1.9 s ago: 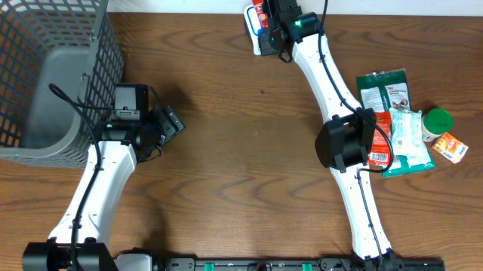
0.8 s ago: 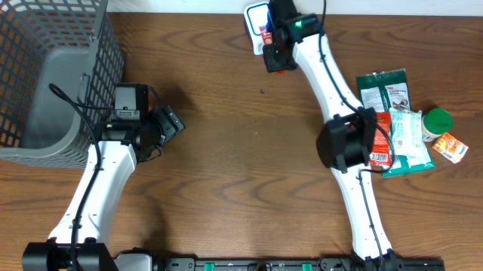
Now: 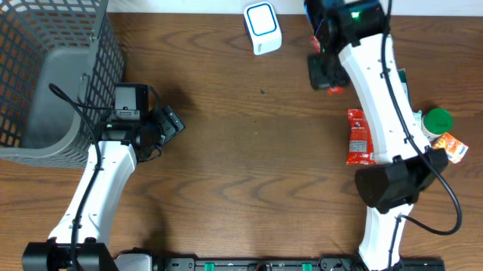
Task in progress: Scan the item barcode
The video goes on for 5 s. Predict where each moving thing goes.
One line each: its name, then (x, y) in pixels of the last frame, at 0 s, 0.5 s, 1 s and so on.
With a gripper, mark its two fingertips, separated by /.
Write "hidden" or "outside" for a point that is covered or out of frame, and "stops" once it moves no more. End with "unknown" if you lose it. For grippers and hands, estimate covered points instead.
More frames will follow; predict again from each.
red Nescafe stick sachet: (325, 65) (392, 92) (383, 101) hidden (368, 106) stops
red snack packet: (369, 138) (369, 138) (369, 138) (365, 138) (360, 139) stops
robot's right gripper: (336, 87)/(336, 87) (403, 124)/(403, 124) (395, 126)/(405, 125) (380, 132)/(407, 127) (355, 116)/(394, 116) (351, 114)/(389, 115) (351, 114)/(389, 115) (351, 114)/(389, 115) (351, 114)/(389, 115) (351, 114)/(389, 115) (387, 90)/(437, 99)

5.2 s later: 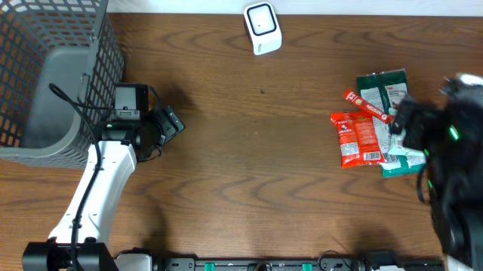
robot's left gripper: (152, 140)/(178, 122) (152, 140)/(177, 122) (152, 140)/(177, 122) (152, 140)/(177, 122) (152, 140)/(177, 122) (152, 140)/(177, 122) (152, 140)/(178, 122) (152, 140)/(177, 122) (132, 124)/(160, 106) (107, 165)/(139, 156) (97, 206)/(132, 205)
robot's right gripper: (410, 96)/(465, 109) (432, 165)/outside (416, 155)/(468, 166) (392, 143)/(441, 146) (363, 146)/(404, 149) (352, 153)/(393, 154) stops

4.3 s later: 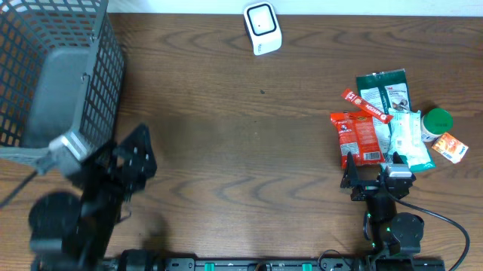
robot's left gripper: (113, 139)/(144, 126) (99, 201)/(132, 198) (91, 186)/(127, 184) (60, 159)/(107, 170) (99, 143)/(141, 148) (127, 147)/(163, 147) (138, 150)/(174, 156) (127, 153)/(163, 153) (124, 151)/(161, 150) (127, 154)/(163, 153) (127, 154)/(163, 153)

